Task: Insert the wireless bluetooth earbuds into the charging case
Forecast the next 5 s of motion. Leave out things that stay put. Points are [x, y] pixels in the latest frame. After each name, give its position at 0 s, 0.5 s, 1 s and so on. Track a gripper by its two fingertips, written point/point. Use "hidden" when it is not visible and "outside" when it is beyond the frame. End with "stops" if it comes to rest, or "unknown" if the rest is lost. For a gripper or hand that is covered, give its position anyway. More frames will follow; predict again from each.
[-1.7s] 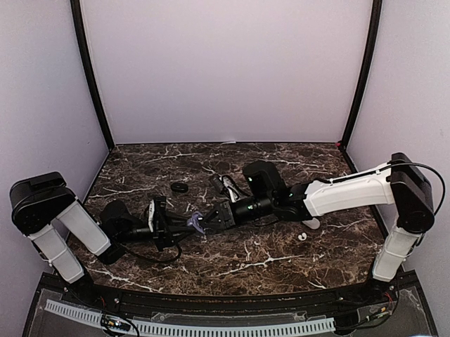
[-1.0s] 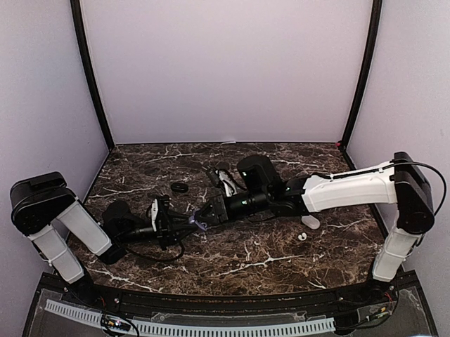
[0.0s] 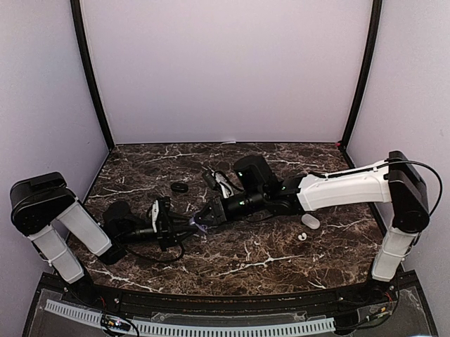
purple charging case: [198, 224] [198, 224] [199, 229] [200, 234] [200, 236] [201, 237] [201, 237] [202, 236] [202, 235] [207, 237] [213, 239]
robot's left gripper: [195, 221]/[197, 229] [195, 222]/[196, 230] [196, 226]/[196, 234] [197, 234]/[196, 242] [198, 233]/[197, 241] [198, 234]/[197, 242] [198, 234]/[198, 242] [199, 233]/[198, 241] [200, 233]/[200, 241] [203, 233]/[203, 240] [210, 234]/[210, 242]
robot's right gripper: [196, 221]/[199, 220] [196, 222]/[198, 222] [200, 226]/[201, 226] [203, 234]/[203, 234] [200, 238]/[202, 238] [197, 236]/[199, 236] [196, 235]/[198, 235] [197, 233]/[200, 234] [201, 236]/[205, 236] [201, 233]/[206, 234] [209, 238]/[213, 238]

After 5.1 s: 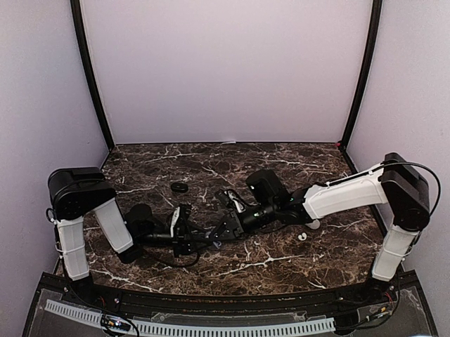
purple charging case: [214, 239] [214, 240] [210, 239] [204, 237] stops
purple earbud: hidden hidden hidden [226, 239] [226, 234] [222, 230] [217, 231] hidden hidden hidden [212, 231]
robot's left gripper: [211, 234]/[211, 242] [215, 233]/[215, 240] [210, 233]/[211, 244] [202, 222]/[207, 236] [197, 219]/[202, 238] [207, 217]/[209, 240] [213, 219]/[213, 242] [216, 214]/[218, 236] [216, 211]/[219, 228] [210, 218]/[213, 229] [208, 217]/[212, 232]
robot's right gripper: [210, 239]/[215, 239] [214, 245]/[218, 246] [220, 243]/[224, 244] [222, 243]/[226, 244] [221, 236]/[224, 237] [218, 233]/[221, 233] [214, 226]/[217, 228] [210, 221]/[212, 225] [209, 223]/[211, 226] [214, 229]/[217, 232] [214, 229]/[217, 232]

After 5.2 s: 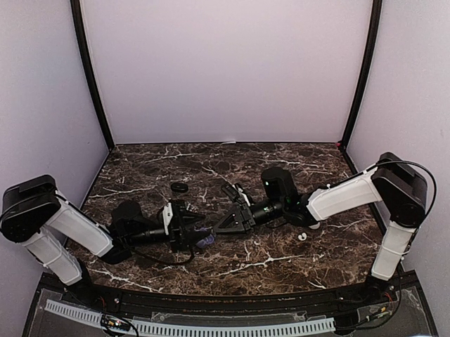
purple earbud: [212, 231] [214, 241] [212, 246] [210, 250] [210, 250] [210, 250] [210, 250] hidden hidden hidden [217, 256]
robot's left gripper: [205, 217]/[209, 233] [192, 208]/[204, 221] [180, 210]/[198, 218] [183, 224]/[195, 229] [180, 242]/[194, 244] [169, 230]/[183, 229] [171, 227]/[184, 227] [175, 232]/[185, 231] [169, 231]/[180, 229] stops
robot's right gripper: [215, 230]/[218, 233] [215, 233]/[218, 233] [216, 234]/[218, 233] [225, 229]/[229, 226] [243, 215]/[251, 208] [224, 258]/[231, 249] [212, 262]/[218, 254] [215, 260]/[216, 255] [210, 255]/[211, 250] [207, 251]/[207, 250] [218, 250]/[218, 249]

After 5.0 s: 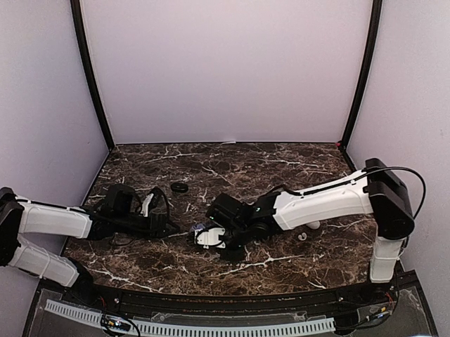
purple earbud: [217, 256] [219, 256] [219, 256] [219, 256] [218, 256] [219, 254] [223, 240] [227, 227] [226, 228] stops
robot's left gripper: [169, 231]/[179, 229] [173, 232]/[182, 233] [171, 226]/[180, 228] [171, 226]/[179, 228] [171, 226]/[179, 228] [171, 225]/[179, 228] [185, 222]/[190, 238] [209, 226]/[210, 244] [221, 224]/[221, 236] [223, 230]/[223, 237] [224, 233]/[224, 235]
robot's right gripper: [218, 250]/[218, 250] [226, 249]/[226, 245] [227, 260]/[229, 251] [228, 261]/[230, 252] [223, 260]/[223, 253] [223, 259]/[223, 257] [230, 236]/[230, 234] [233, 231]/[233, 229] [230, 232]/[230, 231] stops

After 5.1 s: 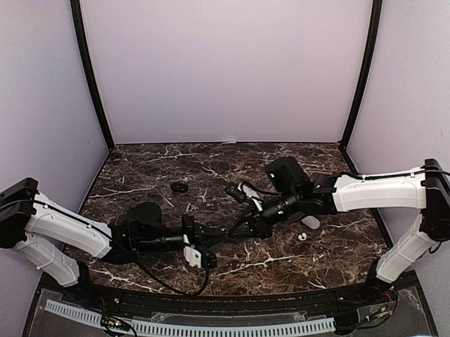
purple charging case: hidden [200, 234] [199, 234] [198, 233] [198, 233] [198, 233] [201, 231] [207, 221] [218, 233] [224, 240] hidden
purple earbud: [224, 230] [216, 221] [200, 208] [190, 201] [179, 194] [176, 192] [176, 192] [183, 201] [198, 219] [206, 230] hidden
robot's left gripper: [225, 234]/[224, 235] [214, 221]/[214, 222] [180, 192]/[180, 193] [174, 193]/[174, 193] [173, 192]/[174, 193] [173, 192]/[174, 193] [173, 192]/[174, 193] [177, 199]/[178, 199] [194, 219]/[194, 219] [206, 231]/[206, 232] [213, 239]/[213, 240]
robot's right gripper: [229, 235]/[230, 234] [235, 241]/[237, 232] [216, 258]/[225, 250] [205, 237]/[212, 235] [210, 237]/[216, 235] [205, 233]/[211, 232] [208, 232]/[210, 231] [212, 216]/[212, 215] [227, 223]/[227, 222] [232, 234]/[232, 233] [230, 235]/[230, 235]

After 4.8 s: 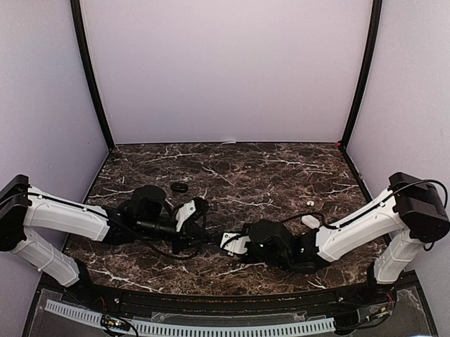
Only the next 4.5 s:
purple charging case: hidden [223, 239] [224, 241] [224, 243] [225, 244] [225, 246] [226, 248] stops
robot's left gripper: [211, 238]/[211, 239] [216, 243]/[216, 244] [217, 239]/[217, 240] [217, 241]/[217, 241] [217, 243]/[217, 244] [218, 245]/[218, 246] [218, 248]/[218, 249] [219, 252]/[219, 252] stops
robot's right gripper: [231, 234]/[231, 234] [229, 235]/[229, 235] [229, 238]/[229, 237] [229, 239]/[229, 238] [228, 240]/[229, 239] [228, 242]/[228, 241] [228, 243]/[228, 243] stops

